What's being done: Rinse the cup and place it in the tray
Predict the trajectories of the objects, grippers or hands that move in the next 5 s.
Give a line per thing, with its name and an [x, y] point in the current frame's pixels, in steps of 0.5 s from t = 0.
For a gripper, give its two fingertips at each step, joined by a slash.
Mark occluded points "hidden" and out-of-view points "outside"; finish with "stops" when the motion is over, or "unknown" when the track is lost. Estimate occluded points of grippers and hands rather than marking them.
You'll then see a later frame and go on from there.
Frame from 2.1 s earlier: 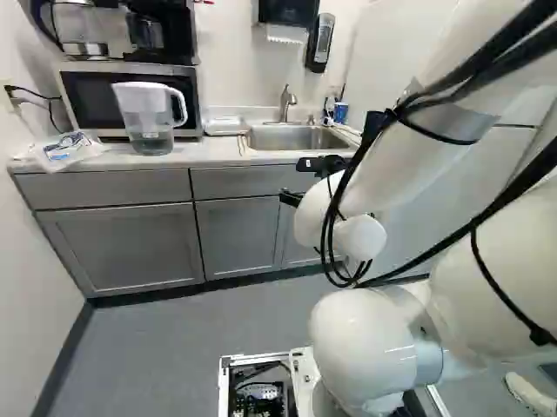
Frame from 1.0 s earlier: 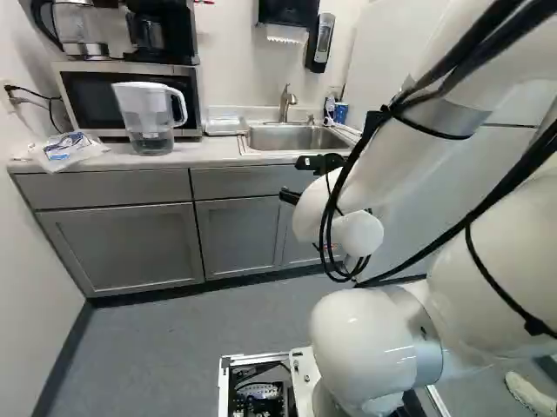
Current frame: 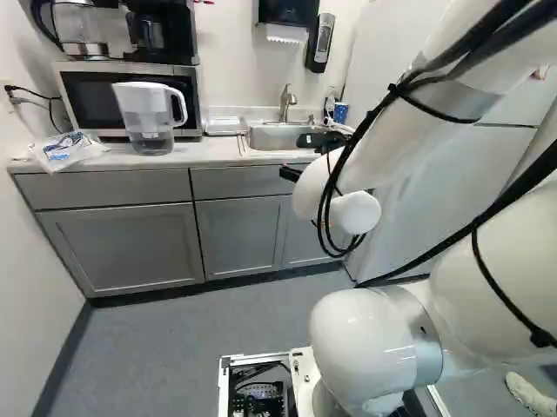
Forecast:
robot gripper: [284, 167]/[330, 164] [285, 154]/[331, 152] [286, 142]/[332, 141] [286, 136]/[333, 135] [286, 131]/[333, 129] [286, 125]/[333, 123] [286, 116]/[334, 114] [286, 107]/[335, 105] [287, 99]/[335, 97] [287, 91]/[336, 90] [287, 85]/[336, 84]

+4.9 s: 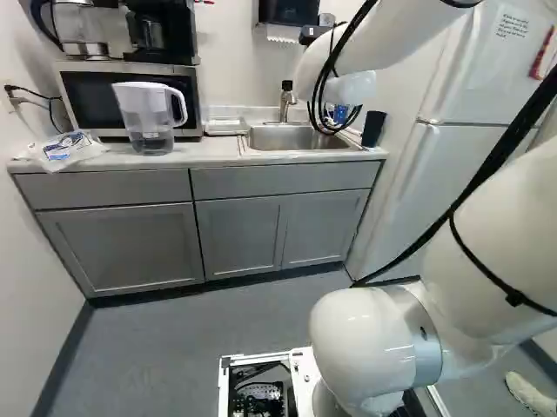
metal faucet lever: [285, 89] [285, 89] [285, 89] [285, 89] [285, 89] [285, 90] [285, 91] [285, 91] [283, 92] [277, 93] [274, 93]

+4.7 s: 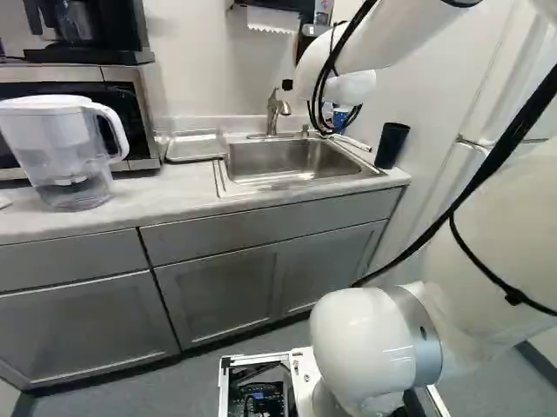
robot gripper: [287, 84]/[336, 83] [287, 84]/[336, 83] [287, 84]/[335, 83] [285, 84]/[332, 83] [283, 85]/[328, 84] [281, 88]/[323, 87] [278, 90]/[317, 89] [275, 91]/[313, 90] stops

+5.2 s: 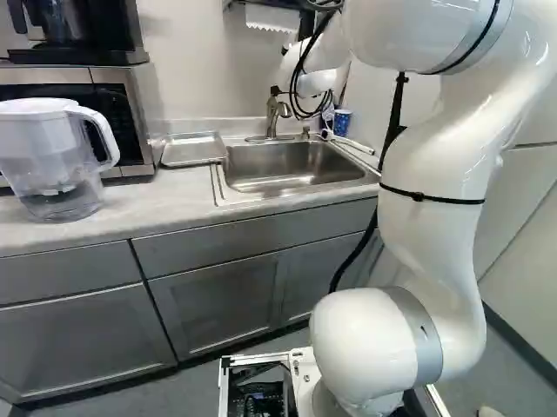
robot gripper: [274, 89]/[311, 89] [274, 84]/[311, 84] [274, 82]/[311, 82] [274, 82]/[312, 82] [272, 86]/[312, 86] [270, 96]/[312, 96] [269, 111]/[312, 110] [269, 129]/[312, 127] [270, 142]/[312, 141] [270, 148]/[311, 148] [269, 145]/[309, 149]

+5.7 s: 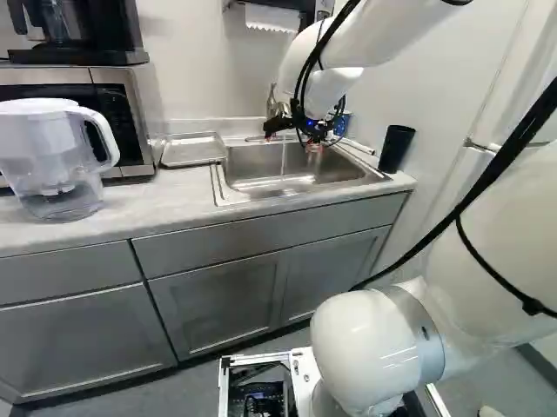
robot gripper: [267, 140]/[306, 149] [266, 132]/[302, 147] [266, 121]/[297, 144] [270, 113]/[294, 140] [277, 108]/[295, 138] [282, 104]/[298, 137] [287, 101]/[301, 136] [292, 102]/[304, 136] [299, 103]/[310, 136] [307, 105]/[318, 138] [314, 107]/[327, 139]

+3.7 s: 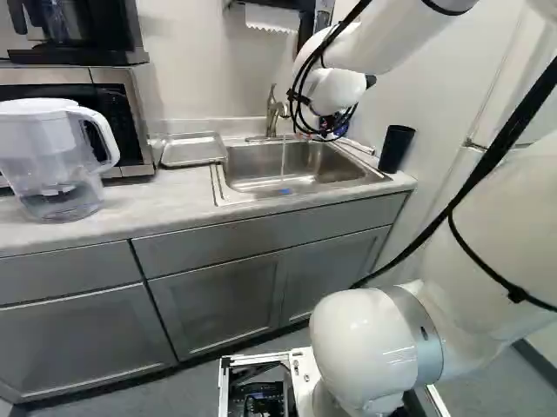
robot gripper: [294, 102]/[305, 136] [302, 104]/[314, 137] [310, 106]/[322, 138] [318, 108]/[330, 140] [326, 113]/[337, 142] [334, 117]/[347, 144] [343, 120]/[359, 145] [352, 123]/[370, 146] [359, 124]/[377, 147] [370, 129]/[383, 149] [376, 132]/[388, 154]

